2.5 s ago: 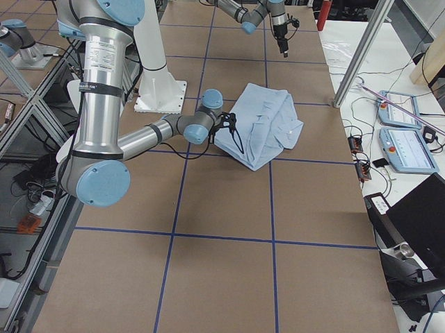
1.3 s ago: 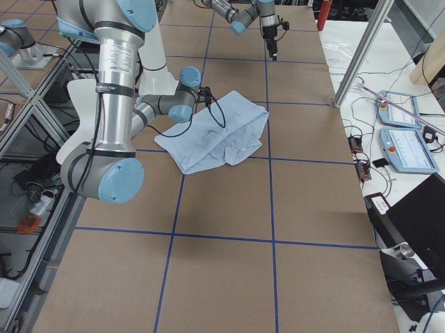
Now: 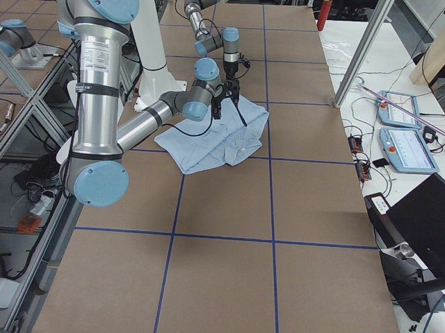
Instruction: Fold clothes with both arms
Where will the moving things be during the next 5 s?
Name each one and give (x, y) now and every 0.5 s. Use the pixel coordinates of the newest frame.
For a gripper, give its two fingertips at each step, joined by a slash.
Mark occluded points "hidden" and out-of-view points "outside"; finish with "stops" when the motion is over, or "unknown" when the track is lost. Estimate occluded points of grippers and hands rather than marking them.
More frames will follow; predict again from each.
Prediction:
light blue shirt: (215, 133) (215, 133) (215, 133) (218, 131) (233, 121) (243, 115) (249, 113) (255, 111) stops
robot's left gripper: (230, 90)/(233, 95) (230, 93)/(233, 96) (231, 95)/(232, 96) (237, 92)/(237, 92) (258, 84)/(258, 84) (282, 82)/(282, 82) (296, 86)/(296, 86) (298, 87)/(298, 87) (298, 83)/(300, 88) (287, 72)/(289, 78) (272, 58)/(273, 63)
robot's right gripper: (220, 98)/(219, 116) (220, 99)/(220, 117) (221, 100)/(220, 118) (221, 100)/(221, 119) (223, 100)/(222, 118) (224, 99)/(223, 118) (225, 101)/(224, 119) (227, 102)/(226, 120) (232, 99)/(232, 117) (236, 99)/(236, 115) (231, 96)/(232, 109)

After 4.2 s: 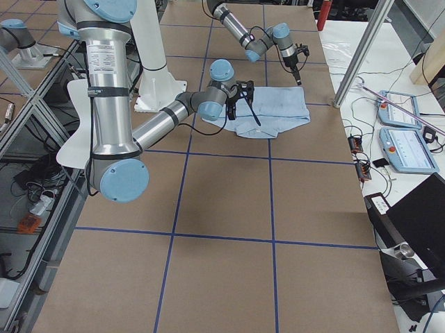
robot's left gripper: (296, 79)/(299, 86) (280, 66)/(282, 71) (269, 55)/(270, 60) (266, 56)/(267, 60) (264, 59)/(265, 63) (263, 61)/(264, 65) (262, 62)/(263, 67) stops
robot's right gripper: (235, 100)/(234, 117) (235, 97)/(235, 112) (228, 97)/(229, 109) (219, 102)/(222, 112) (215, 106)/(219, 115) (215, 109)/(219, 118) (219, 113)/(223, 122) (218, 124)/(222, 132) (219, 126)/(224, 135) (228, 109)/(233, 117) (230, 109)/(236, 117)

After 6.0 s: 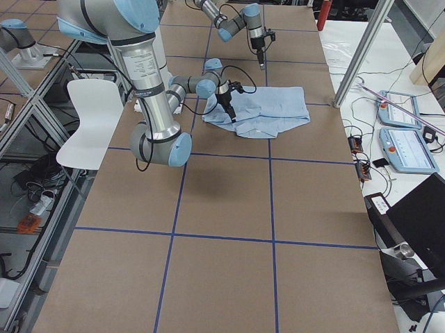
robot's right gripper: (228, 115)/(234, 123) (238, 125)/(244, 132) (252, 138)/(259, 147) (264, 117)/(272, 126) (272, 110)/(280, 119) (267, 110)/(274, 119) (263, 114)/(271, 123) (267, 120)/(275, 129) (278, 127)/(287, 136) (283, 128)/(293, 138) (274, 122)/(283, 134)

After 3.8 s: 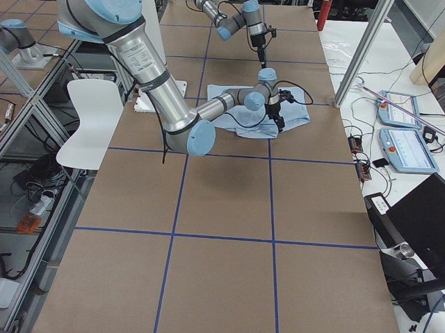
robot's left gripper: (264, 66)/(264, 70) (264, 66)/(264, 69) (262, 66)/(263, 70) (241, 70)/(243, 74) (218, 78)/(222, 84) (210, 83)/(213, 90) (208, 86)/(211, 91) (211, 87)/(213, 92) (212, 89)/(213, 91) (212, 87)/(212, 87) (211, 85)/(211, 85)
robot's right gripper: (272, 123)/(280, 132) (283, 129)/(292, 139) (281, 124)/(290, 135) (262, 121)/(268, 135) (243, 123)/(246, 139) (237, 120)/(238, 136) (236, 120)/(238, 135) (236, 119)/(238, 135) (236, 119)/(237, 135) (234, 116)/(234, 132) (224, 107)/(220, 121)

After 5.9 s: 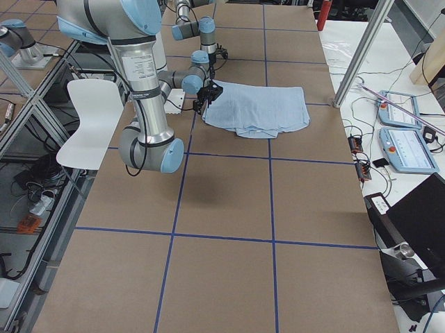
light blue shirt: (256, 109) (256, 109) (256, 109) (256, 109) (256, 109) (256, 109) (257, 108) (254, 107) (245, 104) (235, 101) (233, 101)
robot's left gripper: (211, 85)/(211, 85) (211, 85)/(211, 85) (211, 85)/(211, 85) (211, 85)/(211, 85) (211, 85)/(211, 85) (212, 85)/(212, 85) (212, 85)/(212, 85) (212, 83)/(212, 83) (203, 70)/(203, 70) (192, 57)/(192, 57) (210, 59)/(210, 59)
robot's right gripper: (209, 105)/(200, 114) (210, 108)/(201, 117) (211, 109)/(201, 118) (210, 111)/(201, 120) (209, 112)/(201, 120) (208, 113)/(203, 117) (207, 111)/(207, 111) (206, 105)/(206, 105) (196, 91)/(196, 91) (190, 78)/(190, 78) (209, 82)/(209, 82)

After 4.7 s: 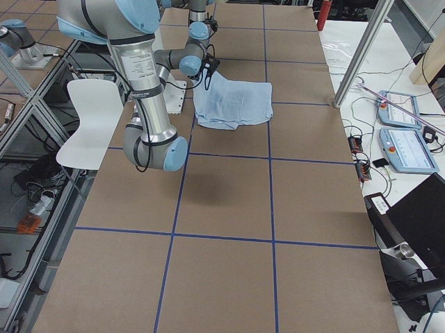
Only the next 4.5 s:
light blue shirt: (230, 100) (235, 102) (239, 104) (241, 104) (243, 104) stops
robot's left gripper: (196, 58)/(196, 59) (224, 59)/(225, 59) (245, 67)/(245, 67) (253, 70)/(253, 70) (256, 72)/(256, 72) (261, 78)/(261, 78) (263, 78)/(263, 78) (269, 70)/(273, 73) (270, 63)/(276, 67) (274, 38)/(276, 43)
robot's right gripper: (197, 80)/(197, 80) (221, 84)/(221, 84) (238, 86)/(238, 86) (253, 89)/(253, 90) (261, 93)/(261, 93) (266, 97)/(266, 97) (268, 99)/(267, 100) (271, 97)/(267, 105) (279, 98)/(275, 110) (295, 120)/(297, 133)

